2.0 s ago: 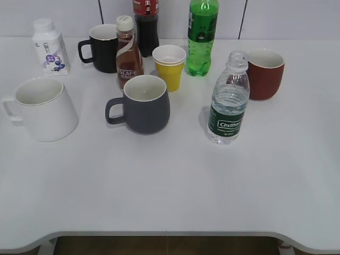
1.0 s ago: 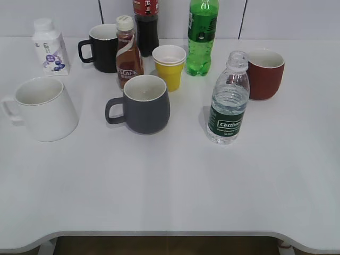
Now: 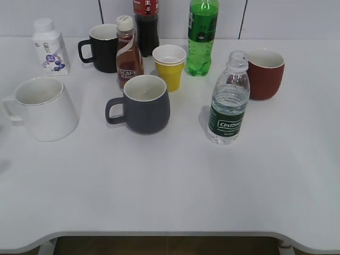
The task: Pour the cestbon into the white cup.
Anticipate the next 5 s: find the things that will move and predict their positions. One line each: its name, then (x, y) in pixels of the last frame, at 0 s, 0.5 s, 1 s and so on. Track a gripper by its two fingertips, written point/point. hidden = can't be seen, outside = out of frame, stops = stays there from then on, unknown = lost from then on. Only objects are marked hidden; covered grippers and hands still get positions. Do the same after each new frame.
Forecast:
white mug: (44, 109) (44, 109) (44, 109) (44, 109) (41, 108) (37, 86) (39, 87) (64, 104) (116, 128) (144, 116) (151, 115)
clear Cestbon water bottle with green label: (228, 99) (228, 99) (228, 99) (228, 99) (228, 99) (228, 99) (229, 99) (225, 95) (214, 69) (209, 45) (211, 50)
robot's left gripper: outside outside outside/(7, 111) outside/(14, 104) (9, 95)/(11, 95) (4, 64)/(6, 65) (10, 63)/(12, 64) (32, 75)/(34, 76) (98, 92)/(100, 94) (121, 78)/(123, 79) (129, 86)/(131, 88)
robot's right gripper: outside outside outside outside outside outside (256, 118)/(288, 108) (212, 112)/(237, 105) (202, 92)/(221, 73) (209, 54)/(218, 23) (211, 63)/(211, 32)

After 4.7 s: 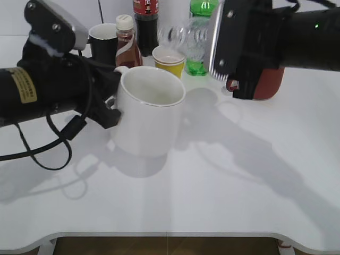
white mug: (149, 110) (152, 117) (155, 124) (157, 132) (160, 139) (157, 127) (155, 114) (125, 70) (87, 69) (74, 89) (74, 105)
clear Cestbon water bottle with green label: (209, 45) (212, 52) (212, 56) (212, 57) (211, 58) (205, 47) (199, 35) (206, 32) (241, 46) (259, 54) (259, 54)
robot's left gripper: (125, 77)/(126, 78) (129, 87)/(131, 88) (128, 90)/(129, 91) (127, 91)/(129, 92) (137, 103)/(139, 104) (137, 104)/(138, 106) (139, 96)/(141, 97) (100, 41)/(102, 42) (29, 34)/(31, 35) (48, 75)/(50, 75) (46, 91)/(49, 92)
robot's right gripper: (207, 58)/(212, 26) (213, 64)/(210, 33) (215, 64)/(209, 34) (216, 64)/(209, 34) (216, 64)/(209, 34) (217, 61)/(207, 33) (214, 62)/(212, 30) (187, 42)/(208, 23) (242, 70)/(264, 63) stops

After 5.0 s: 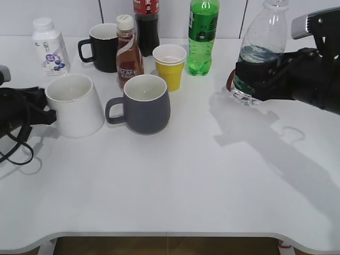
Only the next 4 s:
clear Cestbon water bottle with green label: (259, 54) (251, 70) (238, 90) (236, 93) stops
robot's left gripper: (45, 92)/(50, 93) (36, 89)/(49, 92) (29, 100)/(42, 103) (3, 91)/(18, 95) outside outside stops
robot's right gripper: (241, 69)/(263, 62) (240, 70)/(262, 63) (222, 106)/(241, 99) (220, 82)/(249, 68) (290, 34)/(334, 9) outside stops

